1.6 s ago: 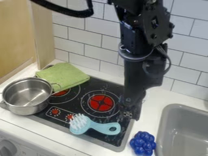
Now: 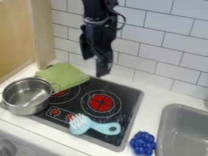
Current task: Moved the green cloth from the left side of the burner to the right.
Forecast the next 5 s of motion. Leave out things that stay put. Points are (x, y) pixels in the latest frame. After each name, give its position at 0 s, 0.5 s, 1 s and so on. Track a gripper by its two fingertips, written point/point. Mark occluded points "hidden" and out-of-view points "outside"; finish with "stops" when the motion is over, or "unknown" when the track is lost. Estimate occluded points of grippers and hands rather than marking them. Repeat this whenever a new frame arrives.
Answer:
green cloth: (62, 76) (62, 76) (62, 76) (62, 76) (62, 76) (67, 78) (74, 83) (94, 89) (112, 96) (127, 102) (127, 102)
black robot gripper: (86, 59)/(100, 77) (68, 53)/(82, 67) (51, 54)/(66, 65) (45, 63)/(60, 73) (45, 70)/(60, 79) (50, 74)/(65, 83) (57, 78)/(73, 87) (77, 82)/(93, 94) (97, 88)/(112, 102) (112, 93)/(127, 108) (112, 92)/(127, 107)

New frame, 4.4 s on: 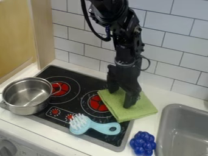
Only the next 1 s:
black robot gripper: (112, 93)/(127, 108) (112, 92)/(127, 107) (114, 77)/(130, 92)

